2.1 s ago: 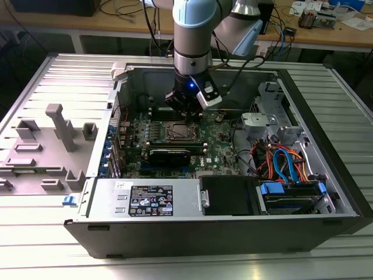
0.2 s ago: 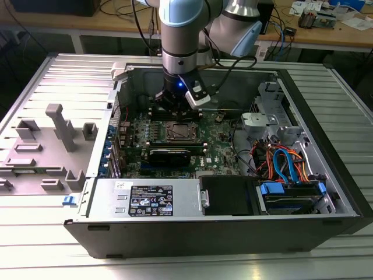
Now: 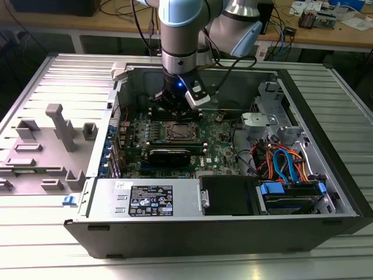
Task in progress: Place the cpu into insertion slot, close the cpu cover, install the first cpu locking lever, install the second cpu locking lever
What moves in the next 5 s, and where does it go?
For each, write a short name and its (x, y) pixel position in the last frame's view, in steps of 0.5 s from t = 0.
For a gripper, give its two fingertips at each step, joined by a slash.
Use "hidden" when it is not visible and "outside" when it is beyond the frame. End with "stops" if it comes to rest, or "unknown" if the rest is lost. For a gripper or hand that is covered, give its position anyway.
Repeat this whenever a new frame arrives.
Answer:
gripper: (179, 120)/(179, 120) (179, 120)/(179, 120) (179, 120)/(179, 120) (179, 120)/(179, 120) (180, 120)/(180, 120) (181, 119)/(181, 119) (182, 119)/(182, 119) (184, 119)/(184, 119) stops

